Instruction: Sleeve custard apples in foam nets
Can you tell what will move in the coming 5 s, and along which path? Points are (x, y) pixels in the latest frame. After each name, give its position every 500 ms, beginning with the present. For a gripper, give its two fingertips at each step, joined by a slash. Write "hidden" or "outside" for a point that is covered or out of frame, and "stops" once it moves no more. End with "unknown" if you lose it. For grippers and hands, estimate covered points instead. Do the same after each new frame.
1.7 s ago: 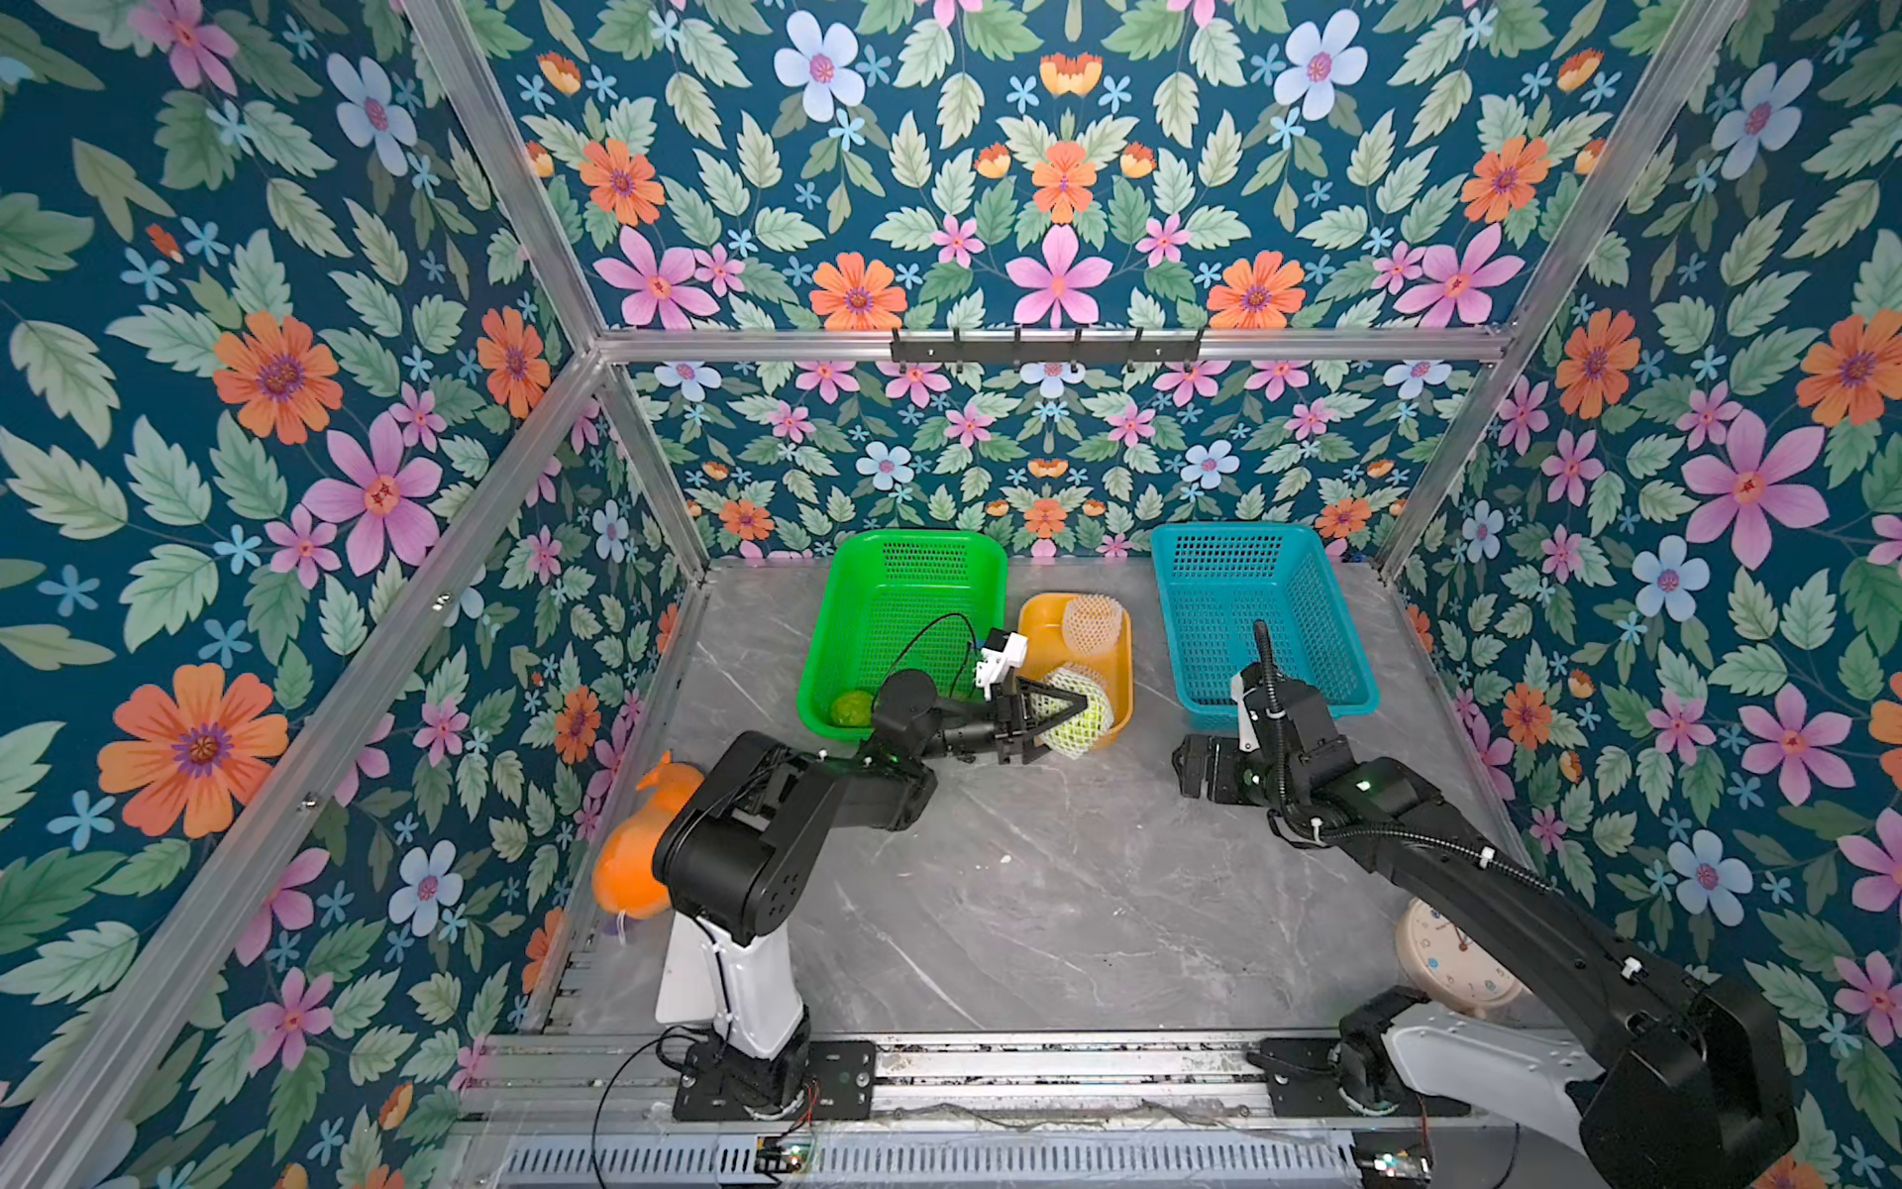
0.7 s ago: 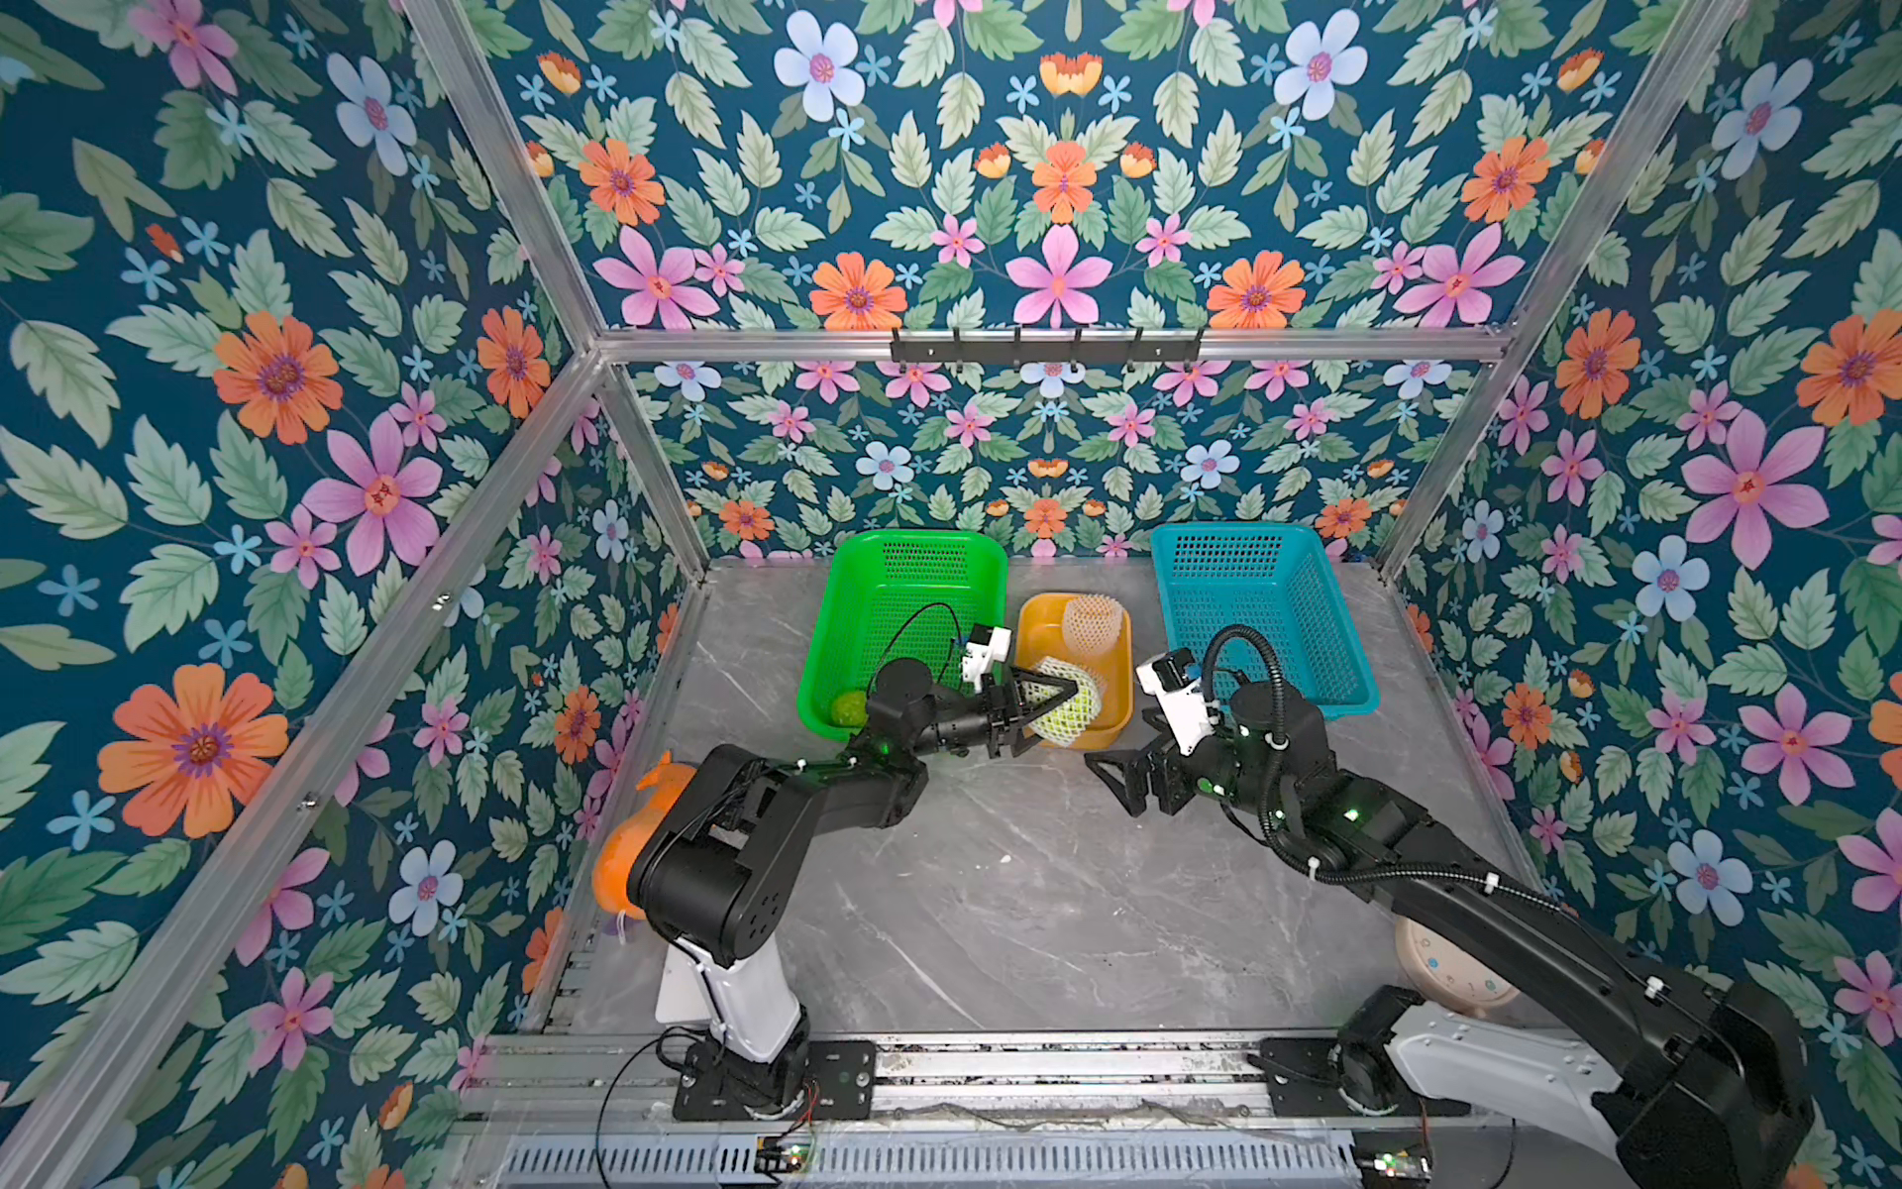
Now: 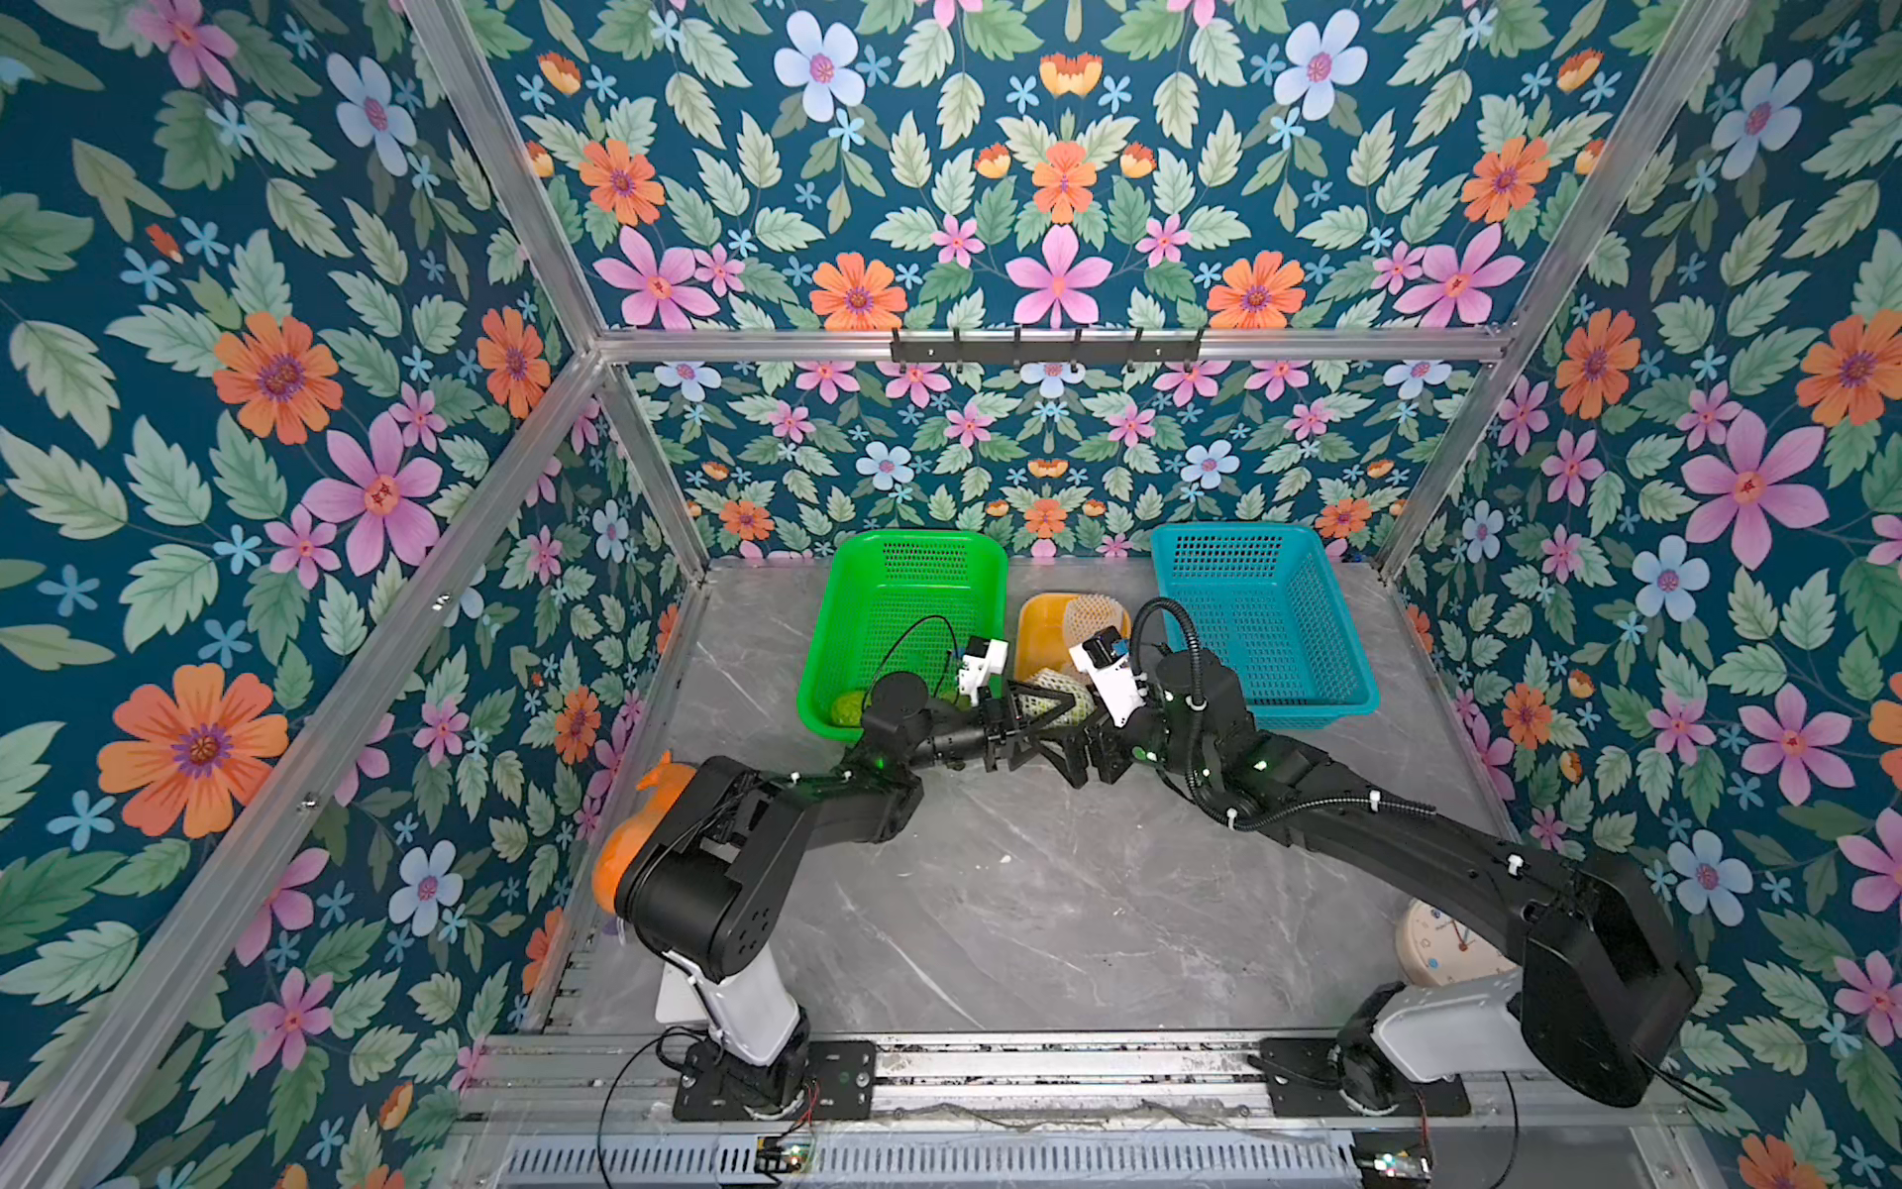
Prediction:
custard apple in white foam sleeve: (1061, 704) (1059, 704) (1058, 704) (1070, 702) (1168, 644) (1223, 626) (1214, 653) (1213, 658) (1215, 661) (1217, 666) (1227, 672)
robot's left gripper: (1065, 725)/(1072, 700) (1065, 725)/(1072, 700) (1064, 724)/(1071, 697) (1050, 724)/(1059, 693) (968, 684)/(1010, 664) (919, 696)/(975, 677) stops
robot's right gripper: (1030, 737)/(1080, 693) (1029, 738)/(1080, 694) (1033, 734)/(1072, 697) (1045, 733)/(1086, 698) (1156, 654)/(1209, 647) (1206, 628)/(1261, 634) (1190, 648)/(1244, 657) (1185, 652)/(1248, 664) (1191, 640)/(1256, 653) (1190, 648)/(1254, 661) (1203, 650)/(1271, 657)

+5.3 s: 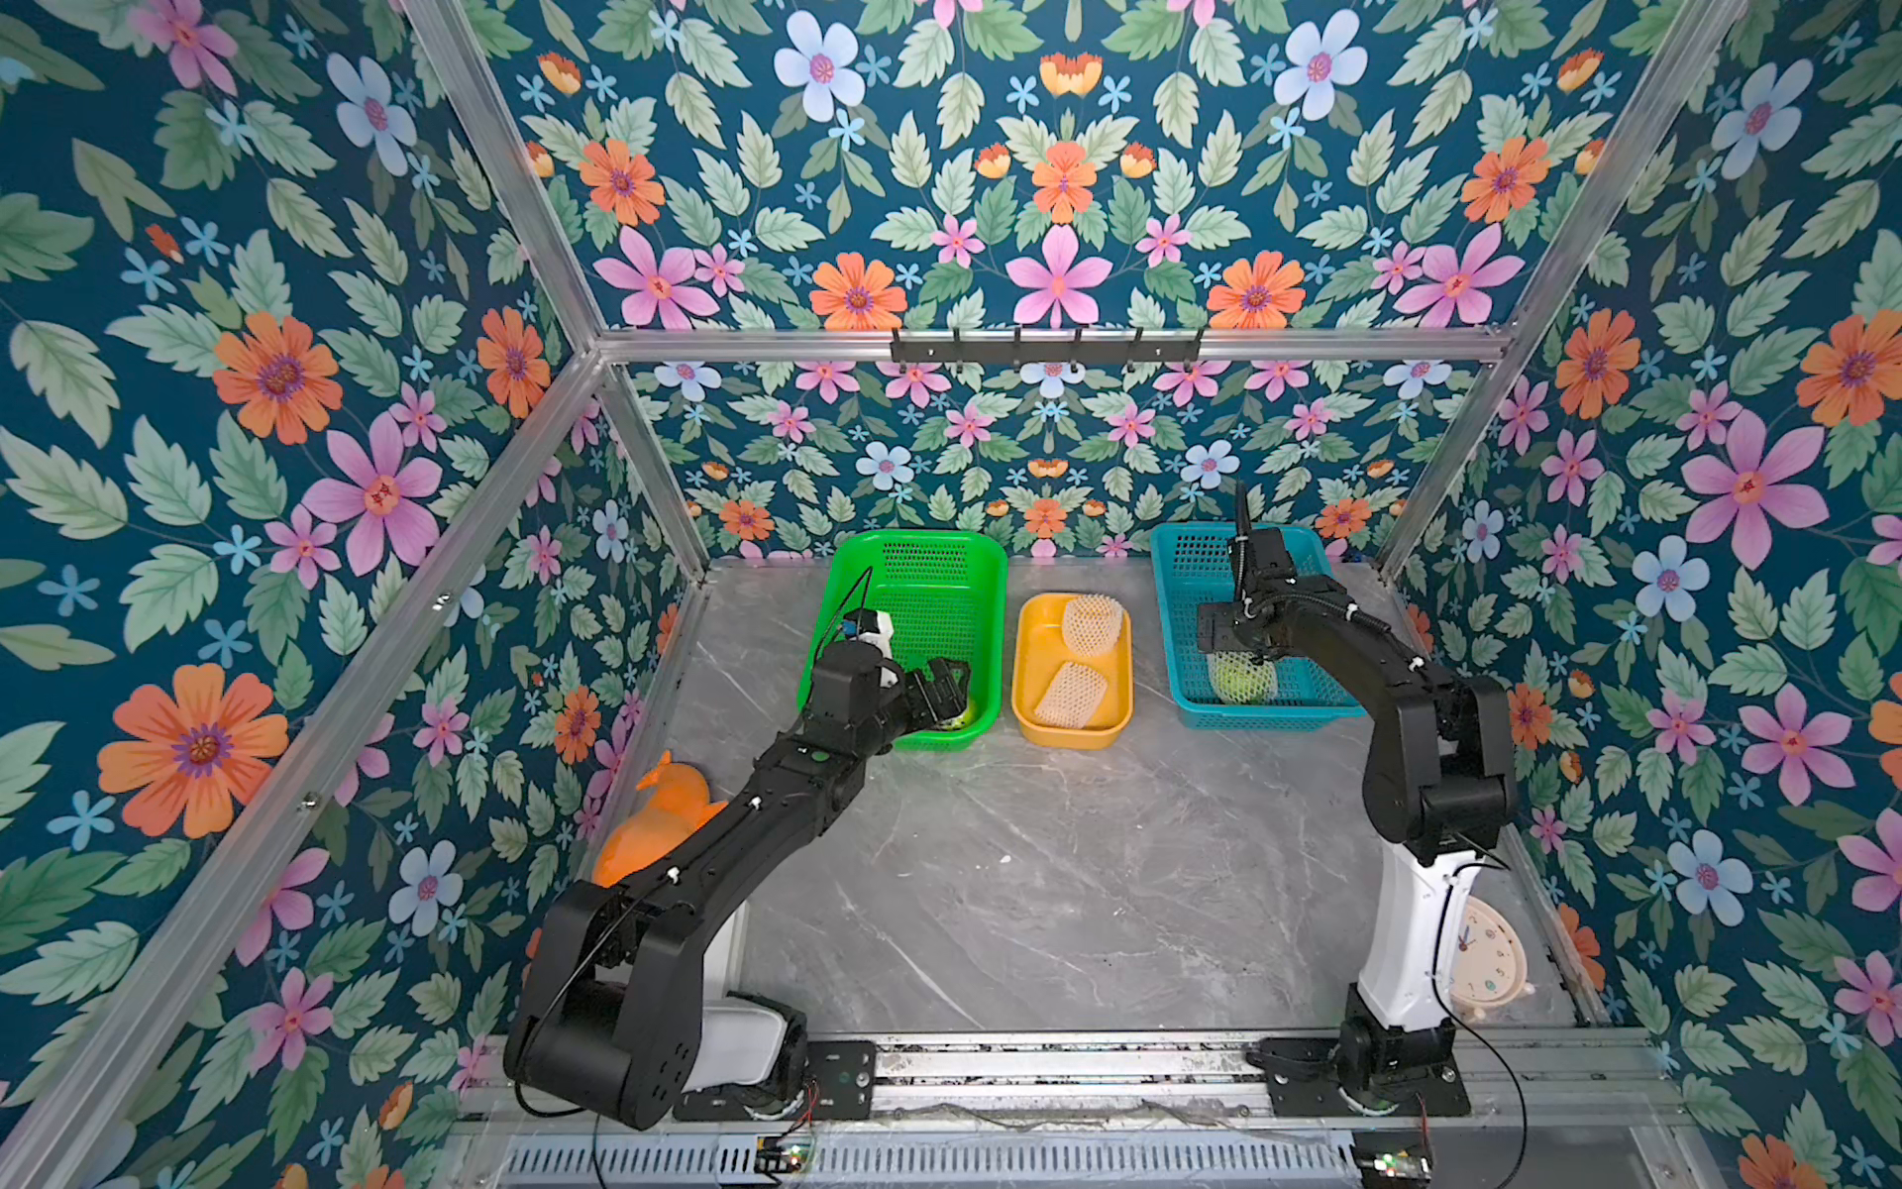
green dark-spotted custard apple: (948, 710) (948, 710) (948, 710) (948, 710) (948, 710) (948, 710) (939, 690) hidden hidden hidden (1064, 841)
robot's left gripper: (909, 686)/(966, 667) (887, 648)/(947, 629) (882, 638)/(946, 626) (909, 694)/(967, 686) (924, 709)/(979, 704) (927, 714)/(975, 711) (916, 674)/(966, 670) (976, 710)/(1028, 714) (1042, 808)/(1092, 829) (1043, 822)/(1092, 846) (1034, 814)/(1100, 844)
robot's right gripper: (1212, 635)/(1281, 637) (1231, 589)/(1306, 592) (1188, 642)/(1259, 649) (1184, 682)/(1255, 689) (1189, 686)/(1261, 693) (1194, 689)/(1267, 696) (1196, 686)/(1269, 694) (1208, 685)/(1282, 700) (1210, 682)/(1284, 700) (1202, 683)/(1274, 701) (1192, 686)/(1263, 703)

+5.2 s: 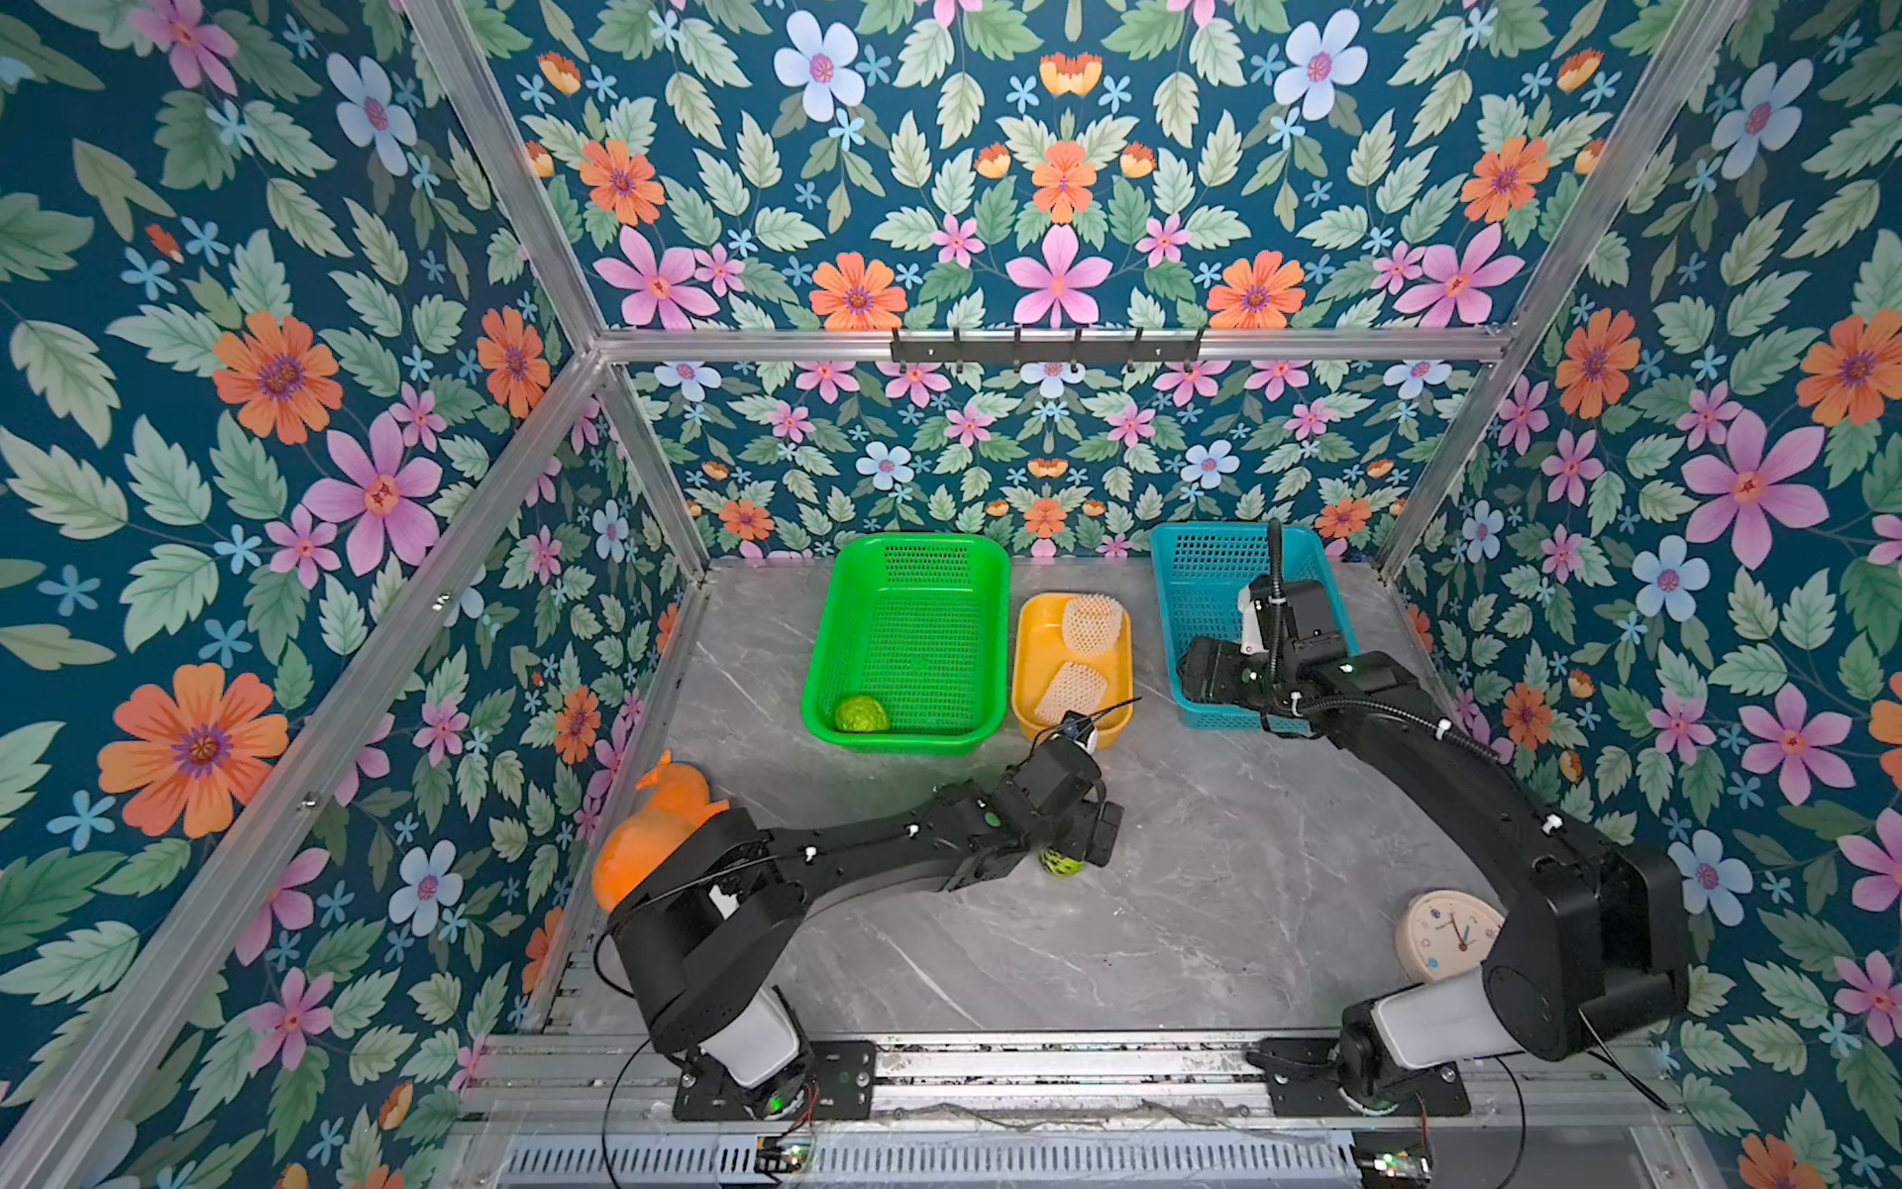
white foam net: (1091, 624) (1091, 624) (1091, 624) (1091, 624) (1081, 632) (1069, 647) (1065, 663) (1062, 666) (1054, 668) (1045, 664) (1031, 663)
robot's left gripper: (1046, 792)/(1114, 821) (981, 706)/(1052, 709) (946, 687)/(1015, 682) (942, 682)/(1012, 677) (945, 671)/(1008, 661) (994, 664)/(1041, 660) (1003, 653)/(1052, 652) (1016, 665)/(1058, 669) (1033, 663)/(1034, 664) (1016, 666)/(1018, 666) (1005, 664)/(1007, 664)
robot's right gripper: (1179, 667)/(1244, 682) (1121, 604)/(1159, 616) (1107, 606)/(1135, 615) (1113, 604)/(1116, 605) (1115, 605)/(1118, 605) (1098, 626)/(1100, 625) (1084, 646)/(1086, 645) (1076, 646)/(1079, 645) (1068, 652)/(1082, 645) (1040, 677)/(1084, 675) (1052, 669)/(1055, 669)

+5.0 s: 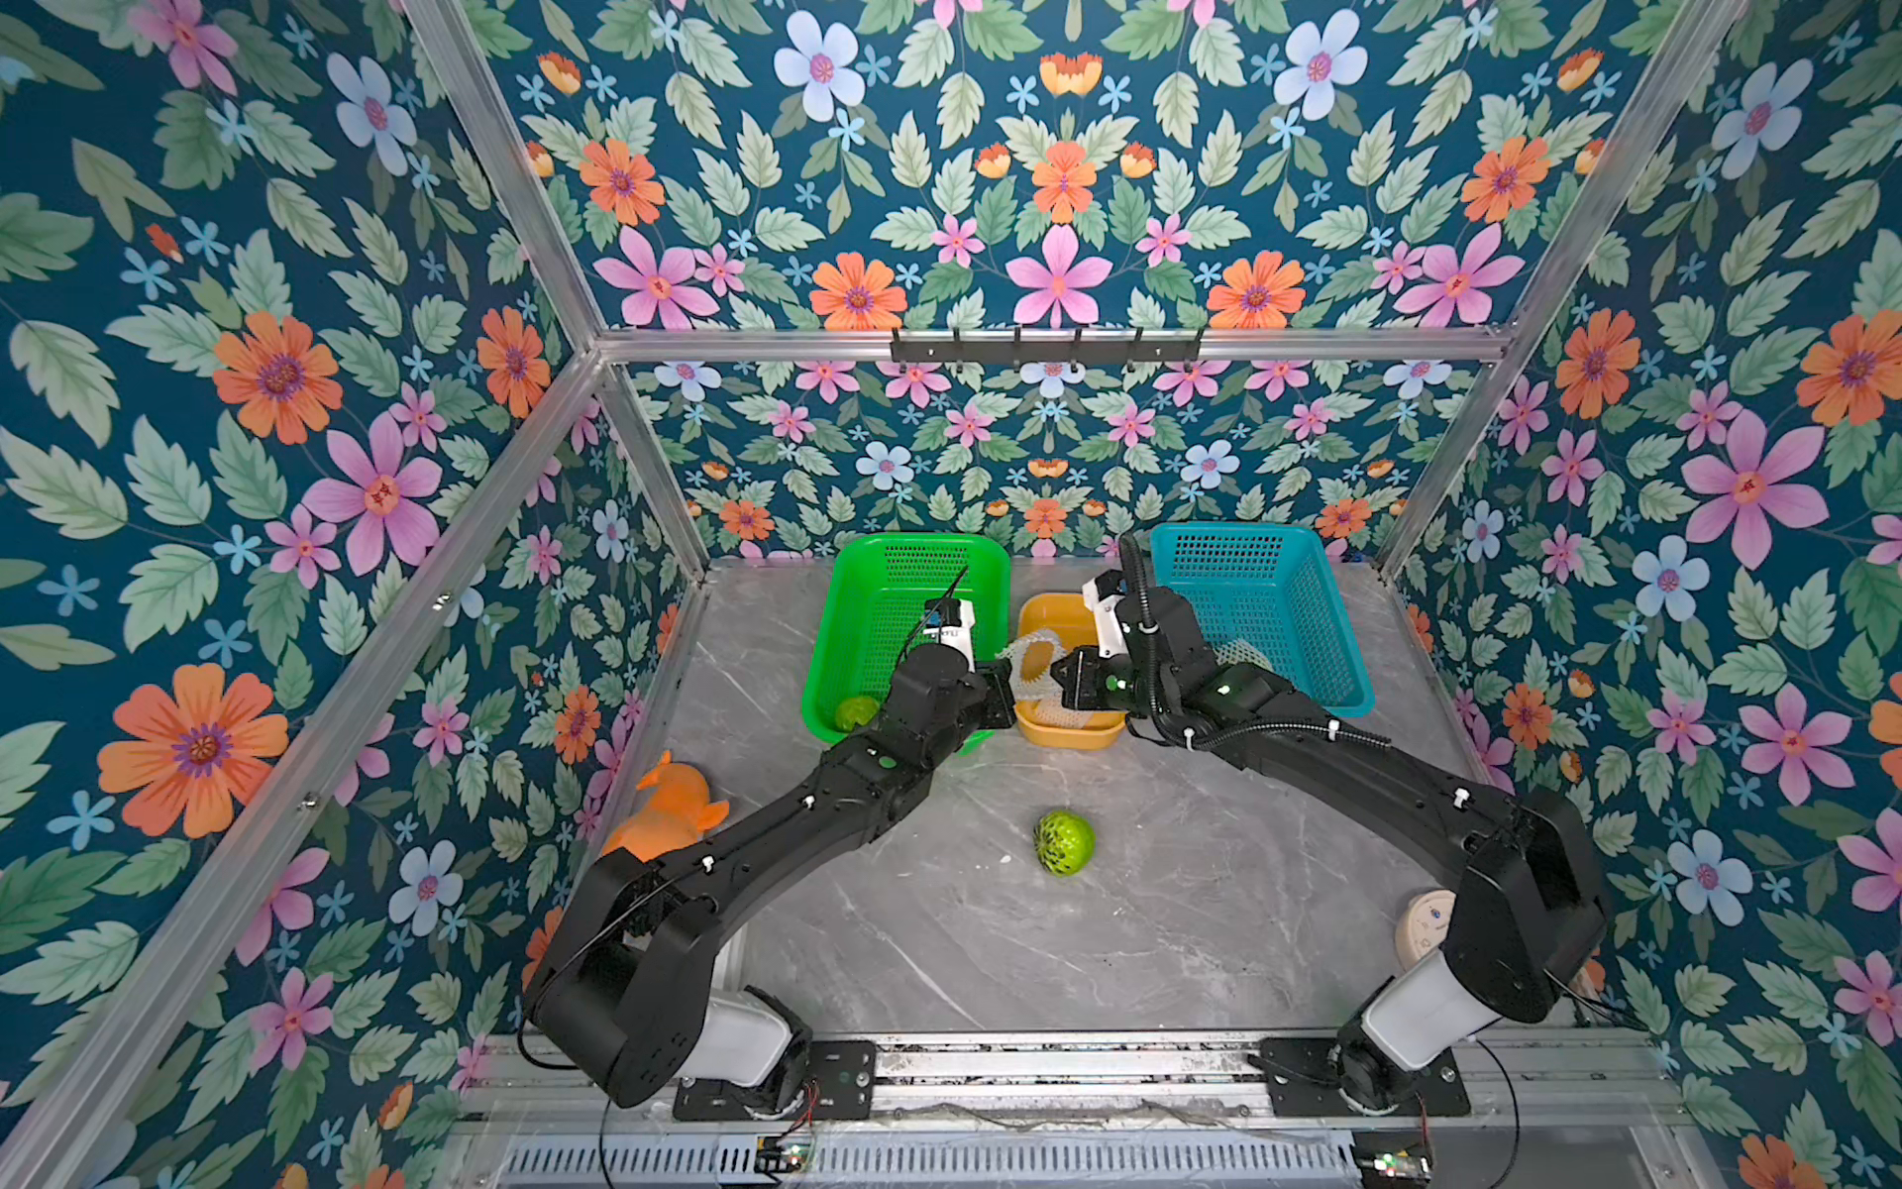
white foam net: (1031, 663) (1031, 669) (1028, 684) (1037, 707) (1046, 720) (1074, 722) (1096, 743) (1091, 767) (1076, 782) (1064, 803) (1055, 817)
robot's left gripper: (1005, 664)/(1007, 664) (982, 662)/(984, 662) (995, 671)/(997, 671) (1010, 689)/(1012, 689) (1027, 694)/(1029, 695) (982, 680)/(1053, 713) (952, 727)/(1023, 747) (948, 757)/(1016, 763) (932, 760)/(999, 755) stops
robot's right gripper: (1052, 669)/(1055, 669) (1076, 679)/(1078, 679) (1030, 681)/(1078, 678) (1051, 664)/(1095, 672) (1050, 690)/(1061, 694) (1081, 677)/(1083, 678) (1119, 685)/(1121, 686) (1102, 742)/(1104, 741) (1076, 751)/(1079, 750) (1060, 786)/(1062, 784) (1055, 813)/(1058, 811)

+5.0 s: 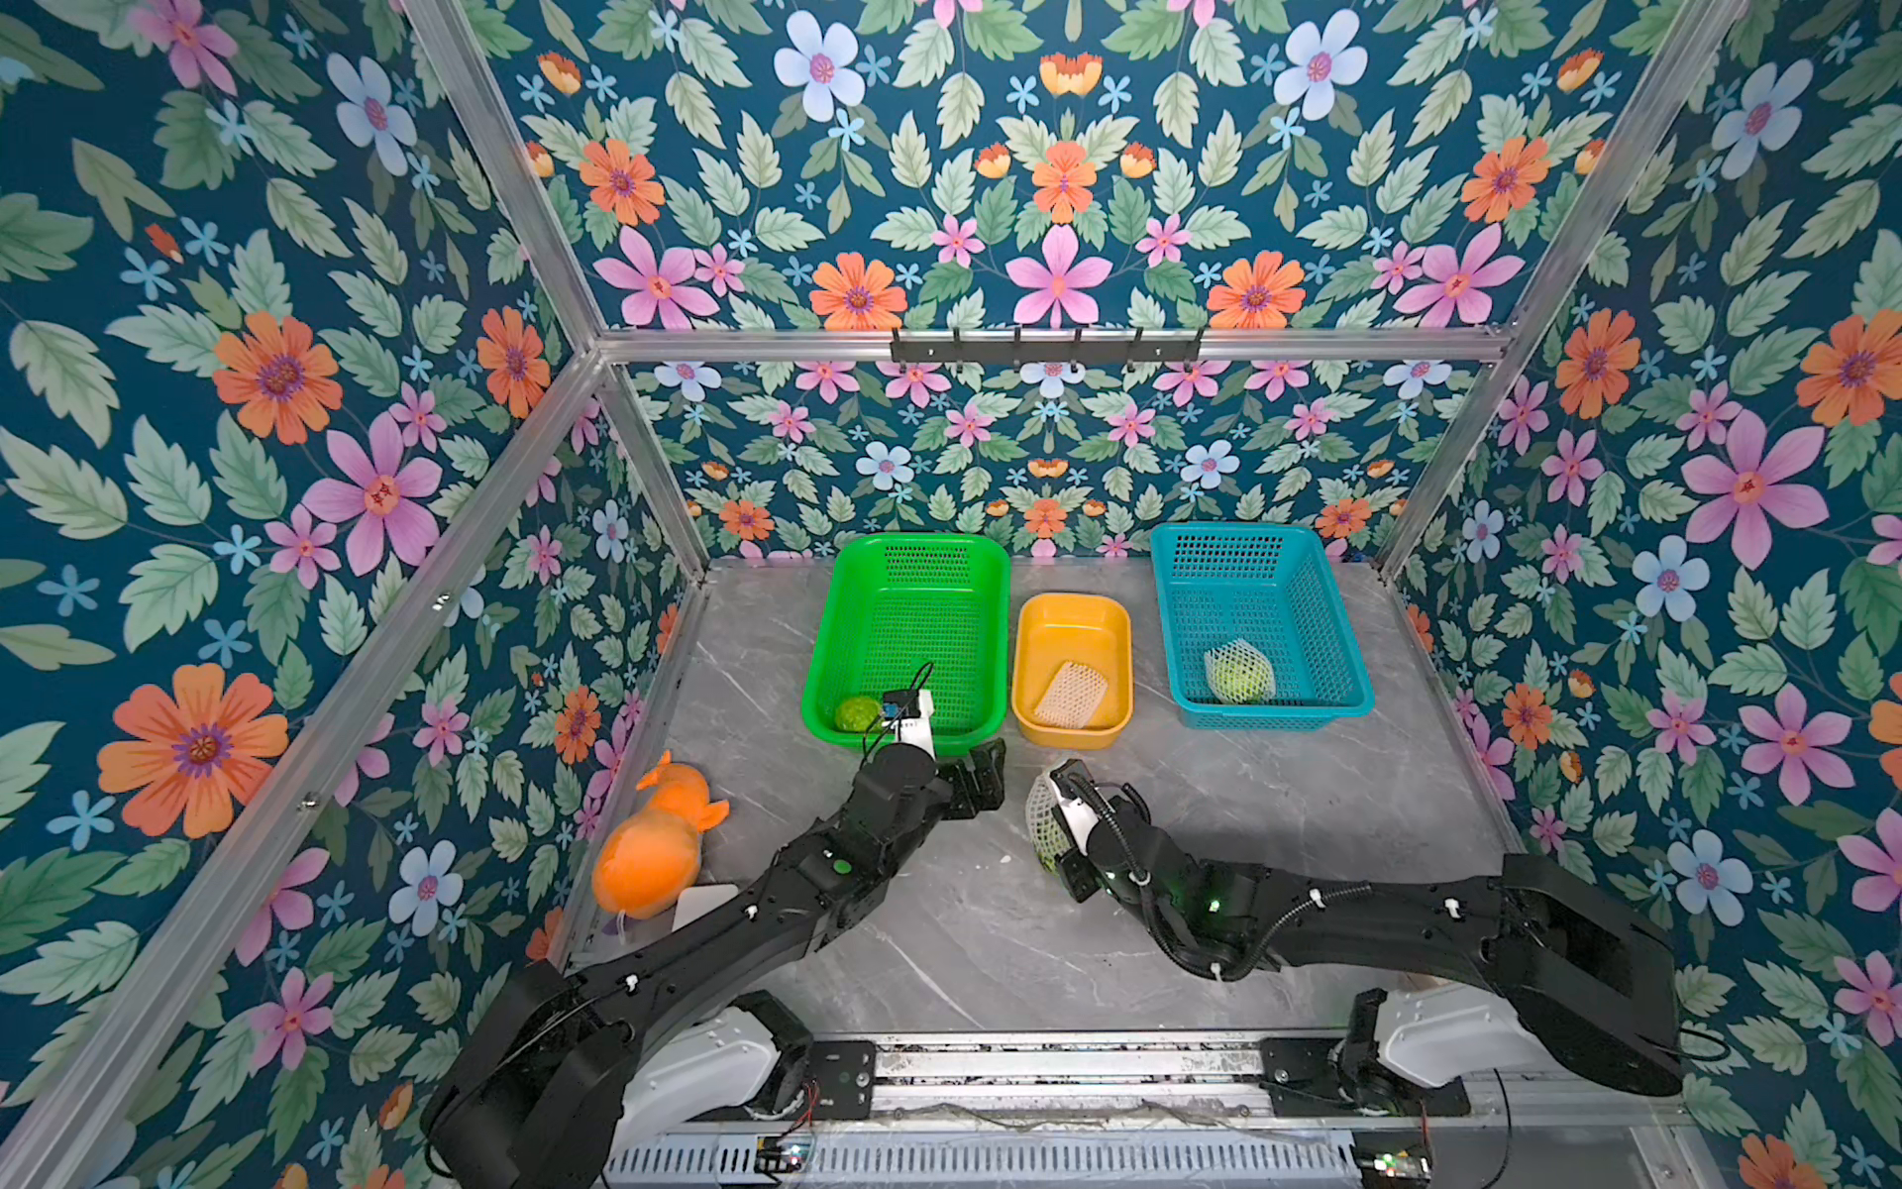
green dark-spotted custard apple: (1064, 841) (1064, 841) (1058, 838) (1060, 838) (1068, 843) (1063, 847) (1077, 834) (1097, 817) (1117, 800) stops
white foam net: (1055, 817) (1058, 826) (1049, 829) (1057, 834) (1068, 840) (1063, 844) (1075, 830) (1092, 812) (1108, 794) stops
robot's left gripper: (933, 750)/(1000, 745) (932, 752)/(999, 747) (933, 751)/(999, 745) (975, 804)/(1022, 799) (1012, 821)/(1047, 814) (1021, 825)/(1051, 820) (1027, 831)/(1030, 830) (1022, 828)/(1032, 826) (1018, 819)/(1034, 816) (1018, 791)/(1047, 787) (1018, 785)/(1046, 781)
robot's right gripper: (1055, 813)/(1058, 811) (1067, 824)/(1069, 822) (1053, 826)/(1055, 824) (1061, 828)/(1063, 827) (1086, 841)/(1089, 839) (1083, 842)/(1086, 840) (1066, 840)/(1086, 828) (1067, 843)/(1106, 820) (1092, 806)/(1135, 791) (1122, 777)/(1153, 773) (1116, 763)/(1121, 763)

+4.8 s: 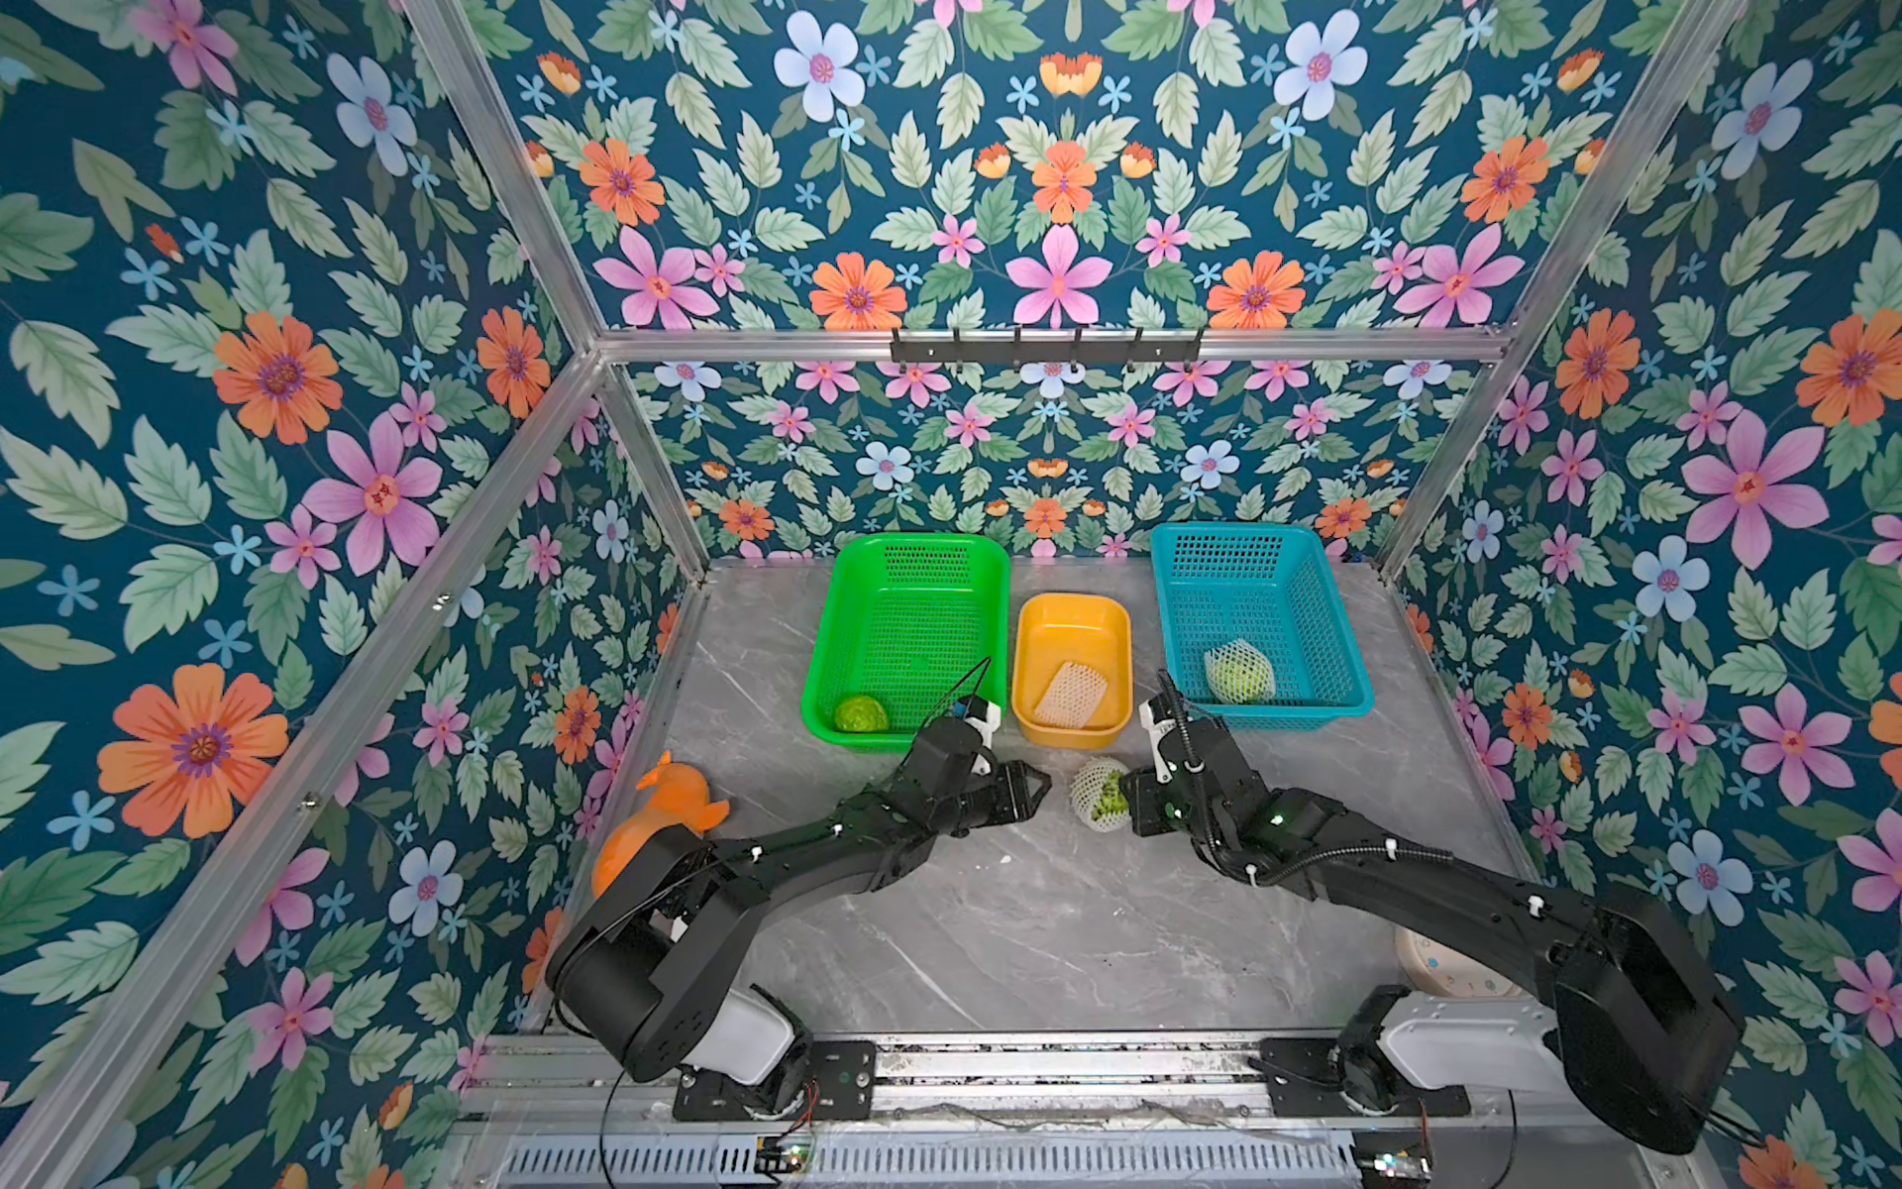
robot's right gripper: (1119, 784)/(1136, 781) (1108, 765)/(1113, 764) (1099, 772)/(1136, 767) (1116, 776)/(1134, 773) (1112, 769)/(1115, 769) (1099, 766)/(1133, 758) (1087, 823)/(1150, 804) (1079, 801)/(1134, 778) (1073, 787)/(1120, 768) (1060, 798)/(1118, 775) (1062, 780)/(1127, 756)

